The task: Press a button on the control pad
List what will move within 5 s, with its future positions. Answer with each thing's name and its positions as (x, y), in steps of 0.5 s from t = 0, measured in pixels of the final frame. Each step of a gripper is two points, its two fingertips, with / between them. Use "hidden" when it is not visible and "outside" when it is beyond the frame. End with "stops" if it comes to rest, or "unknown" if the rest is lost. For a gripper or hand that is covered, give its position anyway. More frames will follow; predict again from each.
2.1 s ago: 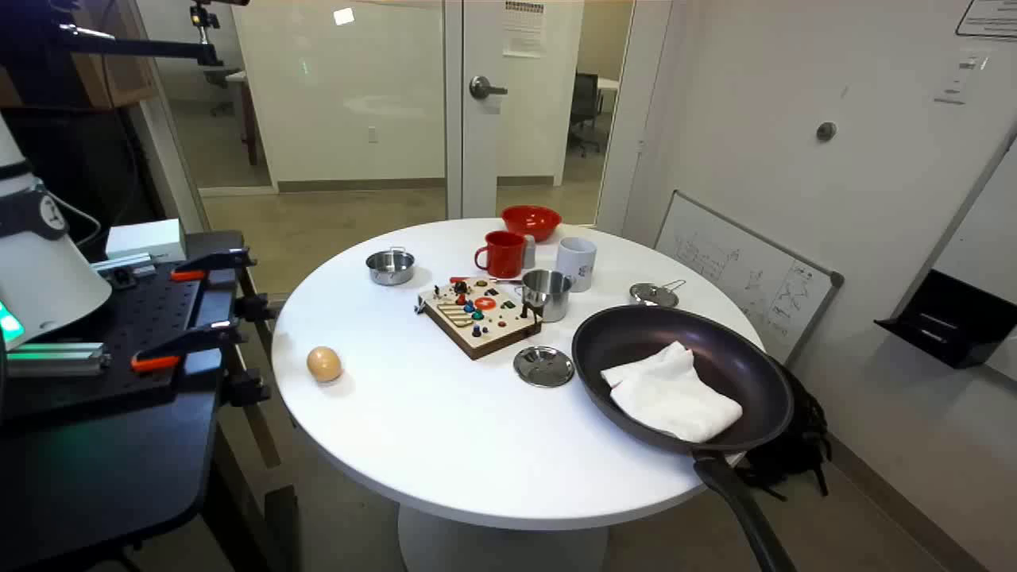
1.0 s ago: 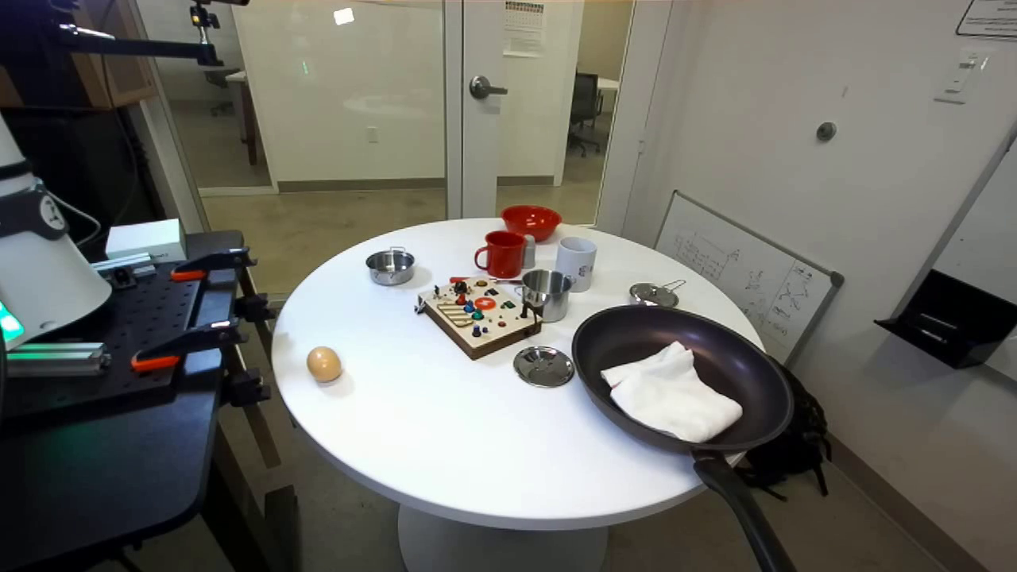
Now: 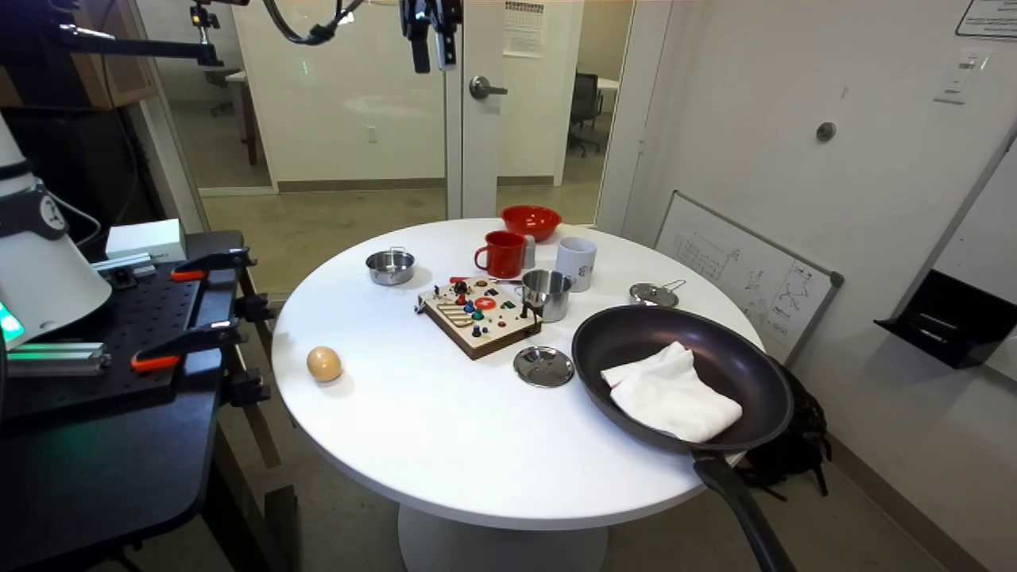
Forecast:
gripper: (450, 70)/(426, 74) (473, 109)/(448, 109) (470, 126)/(446, 117) (496, 166)/(472, 148) (508, 204)/(485, 185) (524, 190)/(498, 174) (460, 159)/(440, 149) (463, 161)/(443, 151) (457, 215)/(439, 200) (458, 252)/(445, 233) (467, 270)/(457, 249)

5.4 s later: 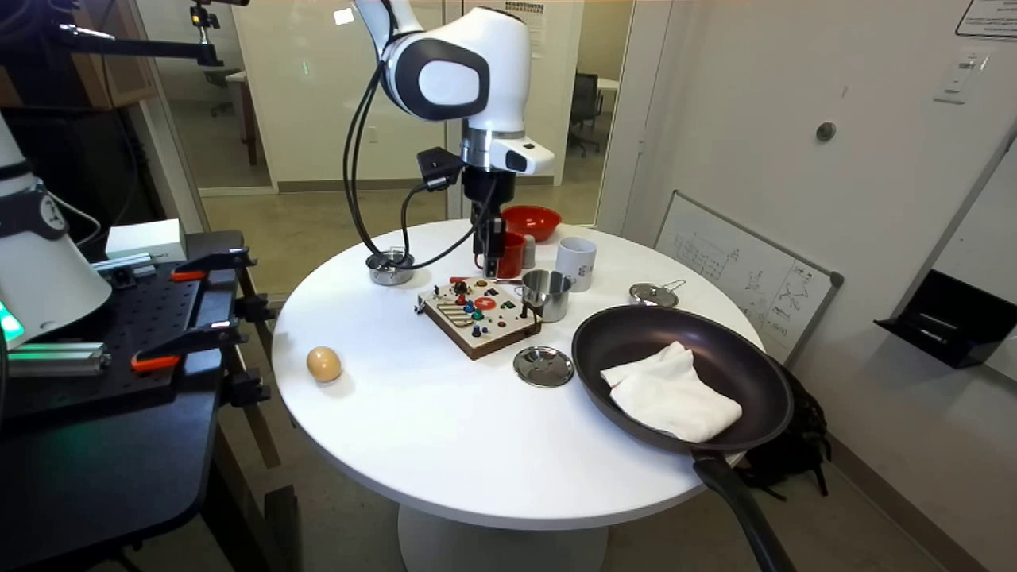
gripper: (490, 277)/(479, 255) (502, 286)/(494, 271) (500, 295)/(499, 293) (501, 302)/(501, 302) (503, 308)/(502, 308) (504, 314)/(504, 313) (503, 318)/(502, 318) stops

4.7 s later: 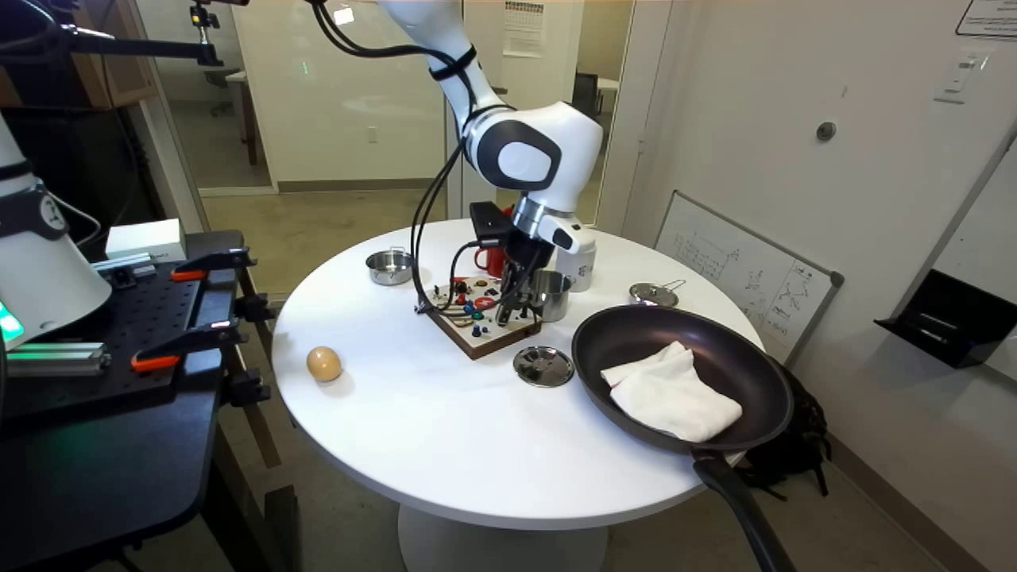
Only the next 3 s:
gripper: (501, 323)/(501, 323) (501, 323)/(501, 323) (493, 310)/(493, 310) (475, 280)/(475, 279) (466, 262)/(465, 262) (459, 254)/(458, 252) (455, 254)/(454, 246)

